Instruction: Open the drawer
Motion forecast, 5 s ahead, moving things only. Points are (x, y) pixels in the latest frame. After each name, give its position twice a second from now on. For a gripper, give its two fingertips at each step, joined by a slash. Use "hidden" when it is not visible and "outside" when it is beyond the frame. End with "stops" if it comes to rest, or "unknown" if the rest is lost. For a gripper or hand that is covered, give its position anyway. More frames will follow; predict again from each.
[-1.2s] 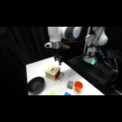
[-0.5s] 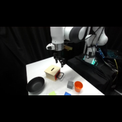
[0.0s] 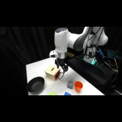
red-fronted wooden drawer: (55, 74) (55, 74) (55, 74) (55, 74) (55, 74) (55, 74) (55, 74) (55, 74) (56, 75) (58, 76) (60, 78)
wooden box with slot: (52, 73) (52, 73) (52, 73) (52, 73) (52, 73) (52, 73) (52, 73) (53, 73) (53, 73) (54, 74) (56, 76)
gray cube: (70, 85) (70, 85) (70, 85) (70, 85) (70, 85) (71, 85) (71, 85) (72, 86) (73, 87) (76, 90) (80, 92)
orange cup: (79, 87) (79, 87) (79, 87) (79, 87) (79, 87) (79, 87) (79, 87) (79, 87) (80, 88) (84, 90) (89, 93)
black bowl: (36, 85) (36, 85) (36, 85) (36, 85) (36, 85) (36, 85) (36, 85) (36, 85) (36, 86) (36, 86) (38, 88)
gripper: (58, 68)/(64, 72) (60, 73)/(66, 78) (61, 75)/(67, 80) (61, 75)/(67, 80) (61, 76)/(66, 81) (60, 76)/(66, 81) (60, 77)/(66, 81) (61, 78)/(67, 82) (63, 79)/(69, 84) (65, 81)/(71, 86) (67, 83)/(75, 89)

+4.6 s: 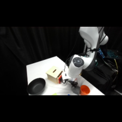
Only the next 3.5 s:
red-fronted wooden drawer: (58, 76) (60, 78) (61, 79) (62, 79) (64, 80) (66, 80) (64, 79) (63, 77)
wooden box with slot: (54, 75) (56, 76) (57, 77) (57, 77) (57, 77) (57, 77) (56, 76) (55, 74)
gray cube: (77, 90) (81, 93) (81, 93) (83, 94) (86, 94) (90, 95) (87, 93) (83, 89)
orange cup: (85, 91) (89, 93) (90, 93) (92, 94) (95, 94) (100, 95) (97, 95) (92, 93)
black bowl: (36, 87) (38, 89) (38, 89) (38, 89) (38, 89) (38, 89) (37, 88) (37, 85)
gripper: (65, 81)/(72, 86) (68, 84)/(75, 89) (68, 84)/(76, 89) (68, 84)/(76, 89) (73, 85)/(81, 90) (77, 85)/(85, 90) (78, 82)/(87, 87) (75, 74)/(84, 80)

